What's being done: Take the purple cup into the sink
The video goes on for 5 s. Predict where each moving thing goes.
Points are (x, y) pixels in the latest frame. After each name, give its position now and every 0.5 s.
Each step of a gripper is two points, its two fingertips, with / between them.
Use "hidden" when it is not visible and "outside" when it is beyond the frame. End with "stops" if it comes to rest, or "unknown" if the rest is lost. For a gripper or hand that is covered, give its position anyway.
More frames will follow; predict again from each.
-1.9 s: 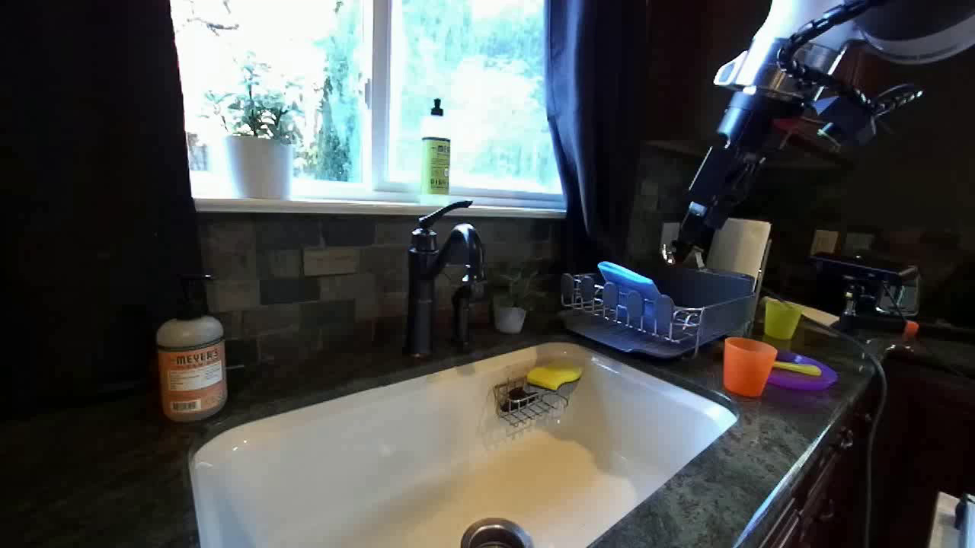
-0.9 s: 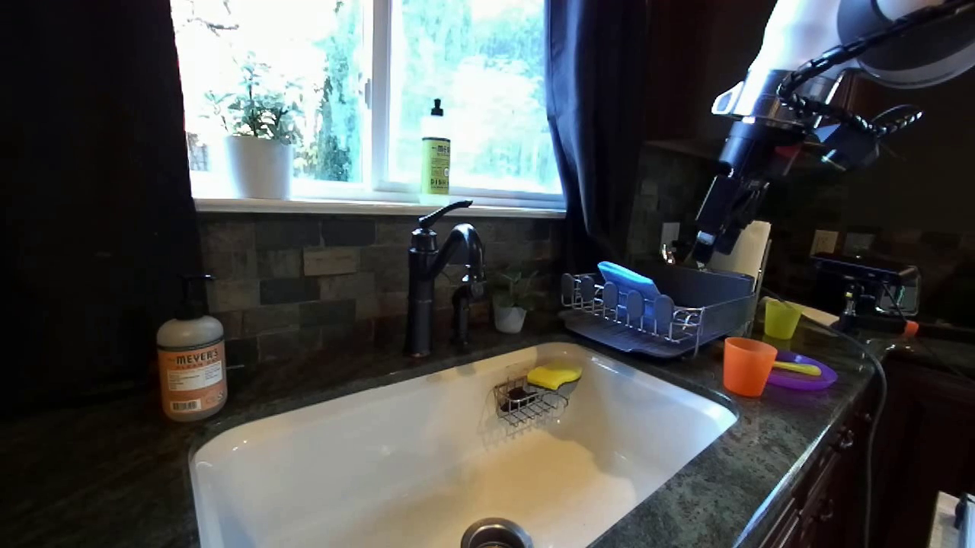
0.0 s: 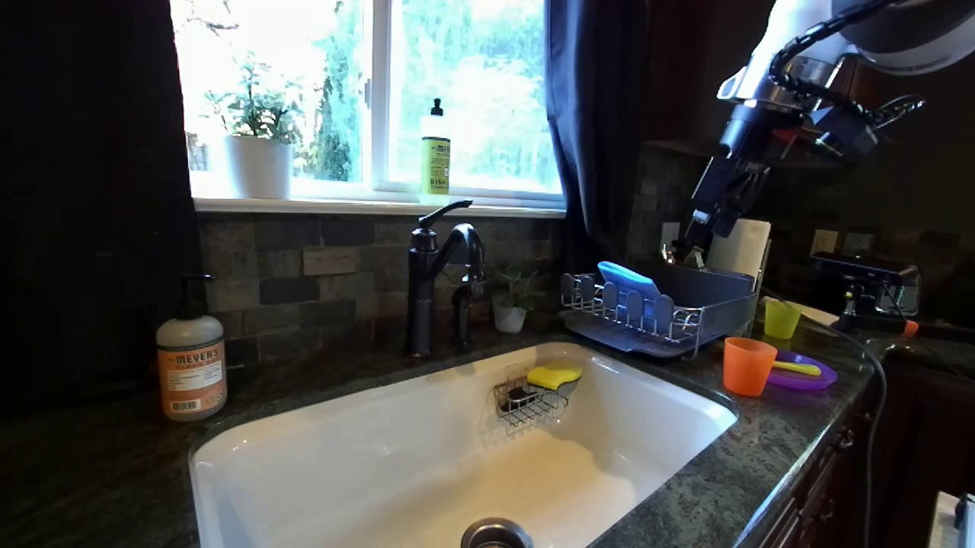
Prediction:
gripper: (718, 237)/(694, 242) (740, 229)/(710, 226) (755, 221)/(735, 215) (766, 222)/(741, 216) (755, 227)/(738, 223) (772, 226)/(764, 222) (775, 222)/(762, 219) (759, 214)/(763, 216) (693, 217)/(701, 220) (690, 218)/(698, 222) (647, 254)/(666, 258)

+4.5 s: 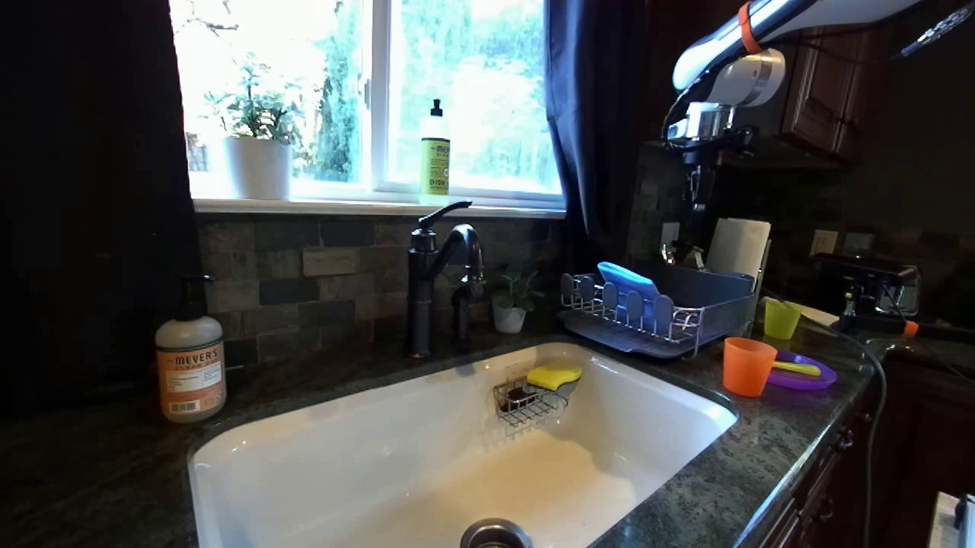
purple cup: hidden hidden hidden hidden hidden (656, 304) (668, 309) (674, 313) stops
gripper: (689, 219)/(697, 223) (645, 256)/(664, 261) (629, 281)/(649, 285) (631, 290)/(654, 289) (642, 292)/(664, 283) (664, 292)/(680, 280) (676, 291)/(680, 287) (682, 288)/(683, 288) (668, 272)/(671, 270) (672, 283)/(675, 284) (672, 285)/(678, 292)

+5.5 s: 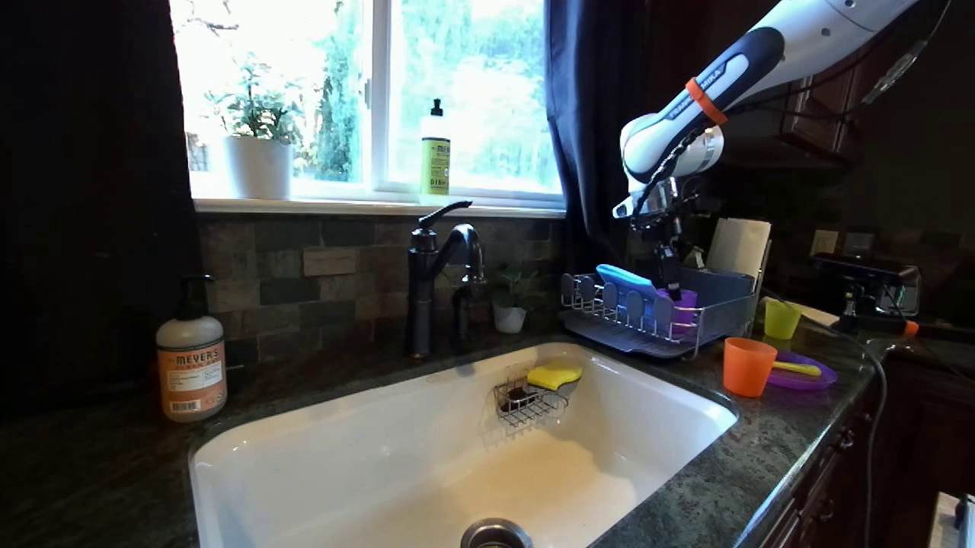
purple cup: (675, 314) (675, 302) (670, 241) (596, 242) (556, 262) (533, 291) (544, 316) (565, 349) (563, 395) (566, 424) (576, 449)
gripper: (674, 296)/(677, 300) (682, 289)/(682, 290) (675, 229)/(676, 230) (596, 218)/(597, 219) (581, 237)/(582, 237) (549, 274)/(550, 275) (544, 309)/(544, 309) (571, 340)/(570, 341) (561, 385)/(560, 386) (567, 416)/(567, 417) (574, 437)/(574, 438)

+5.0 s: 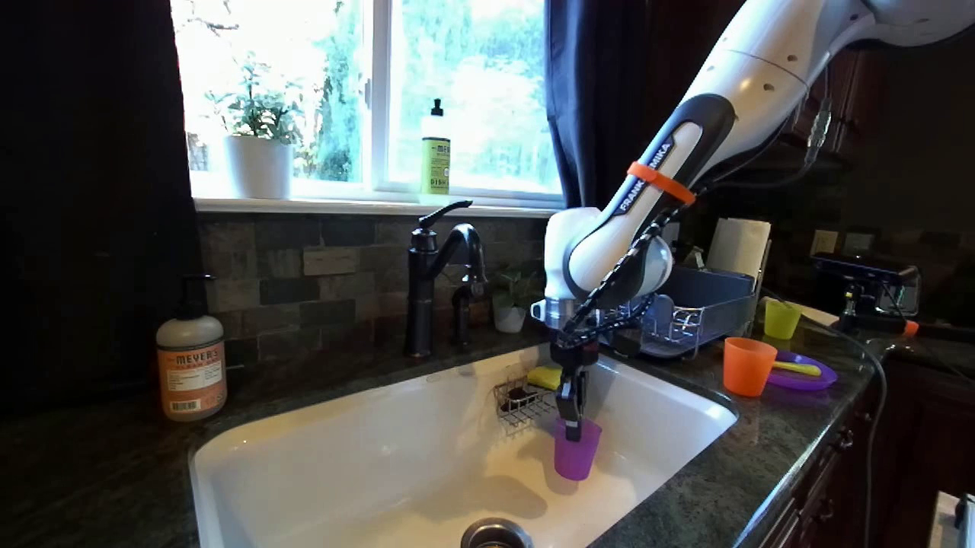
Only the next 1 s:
purple cup: (576, 449) (602, 466) (570, 511)
gripper: (574, 437)/(574, 438) (597, 459)/(597, 461) (587, 443)/(577, 457)

